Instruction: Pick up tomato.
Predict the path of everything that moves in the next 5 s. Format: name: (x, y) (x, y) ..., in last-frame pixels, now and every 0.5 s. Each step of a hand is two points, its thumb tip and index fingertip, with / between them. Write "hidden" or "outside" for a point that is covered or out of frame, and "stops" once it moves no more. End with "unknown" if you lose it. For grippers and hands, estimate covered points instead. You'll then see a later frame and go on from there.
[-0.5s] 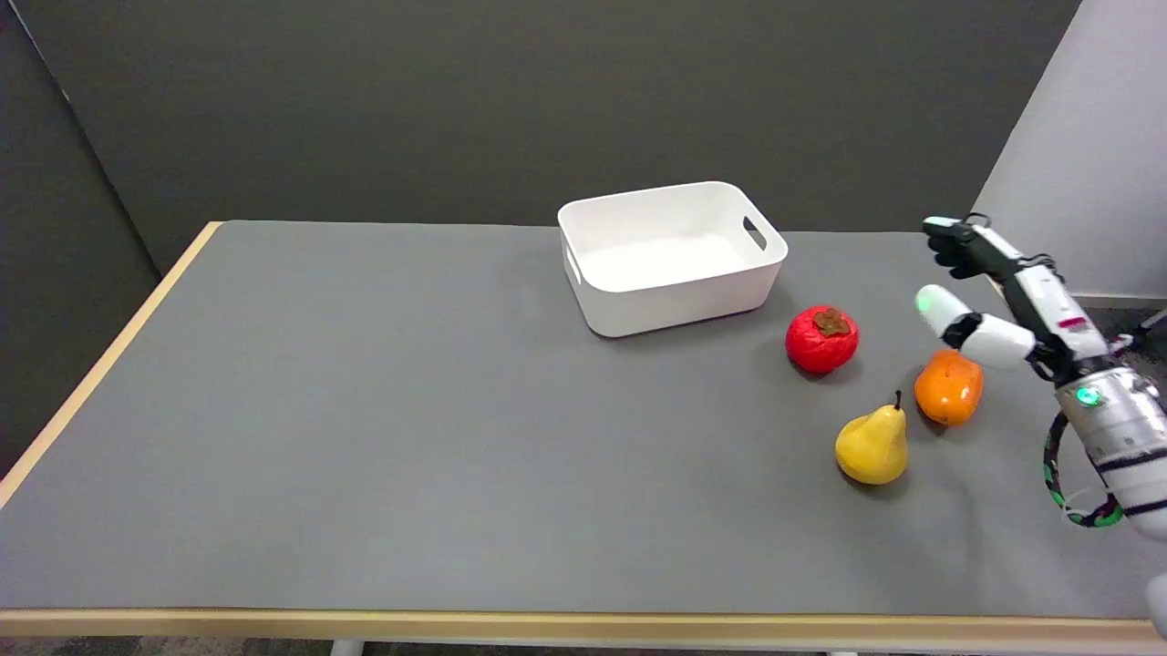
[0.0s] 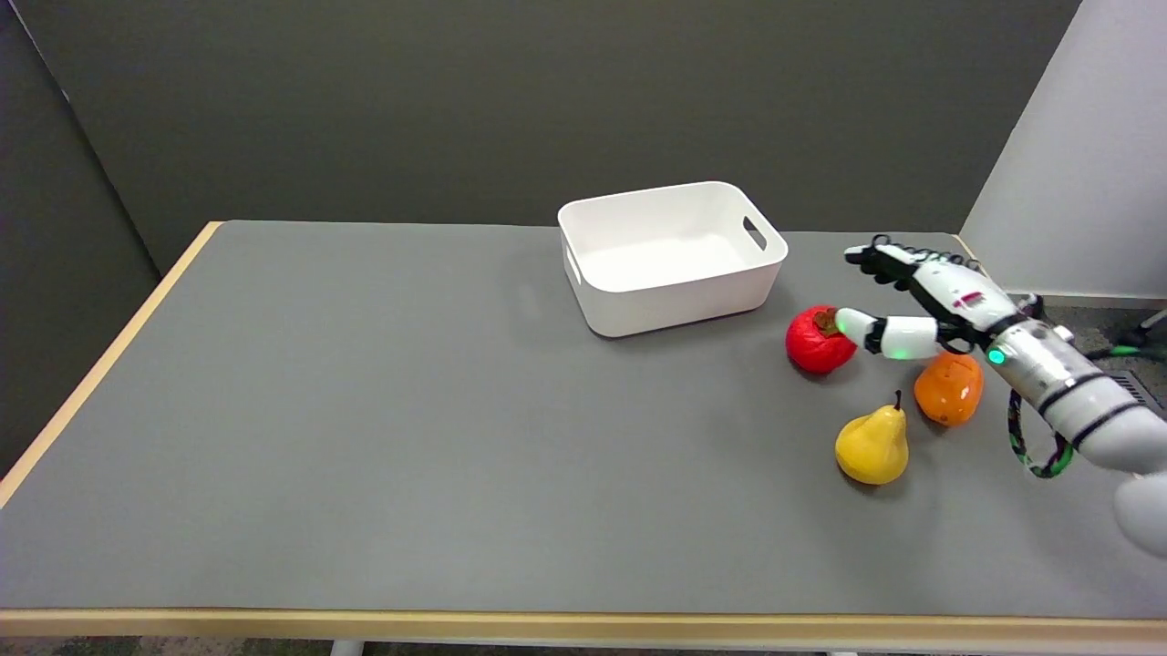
white robot hand: (839, 319)/(846, 253) (810, 344)/(810, 278) (780, 370)/(773, 302) (784, 352)/(778, 282) (788, 335)/(782, 262) (796, 323)/(792, 250) (821, 335)/(820, 269) (820, 346)/(820, 283) (809, 357)/(807, 293) (798, 367)/(792, 303) (804, 379)/(782, 310)

